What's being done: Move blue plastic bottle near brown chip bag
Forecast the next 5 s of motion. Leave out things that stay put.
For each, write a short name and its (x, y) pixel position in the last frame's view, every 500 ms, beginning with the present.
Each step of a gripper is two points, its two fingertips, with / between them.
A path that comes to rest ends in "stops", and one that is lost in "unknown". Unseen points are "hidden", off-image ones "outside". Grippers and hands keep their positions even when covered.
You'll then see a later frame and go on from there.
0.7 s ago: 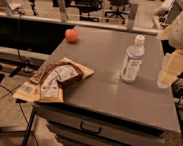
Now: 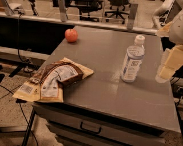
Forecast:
clear plastic bottle with blue and white label: (133, 60) (133, 60) (133, 60) (133, 59) (132, 58) (127, 55) (117, 51) (111, 51) (105, 52) (99, 49) (98, 44)
robot gripper: (160, 80)/(156, 34) (150, 73)/(147, 33) (141, 66)/(139, 31) (136, 62)/(134, 39) (132, 59)/(133, 42) (126, 55)/(129, 42) (117, 52)/(117, 39) (109, 52)/(109, 40) (101, 53)/(100, 40) (95, 51)/(94, 38) (94, 46)/(95, 33)

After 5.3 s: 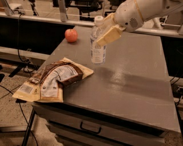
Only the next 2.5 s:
clear plastic bottle with blue and white label: (98, 41) (98, 47) (98, 52) (97, 51) (100, 50) (99, 50)
robot gripper: (95, 44)/(96, 31) (95, 48)/(96, 35) (94, 52)/(95, 40) (93, 53)/(94, 40) (95, 55)/(97, 38) (102, 54)/(101, 23)

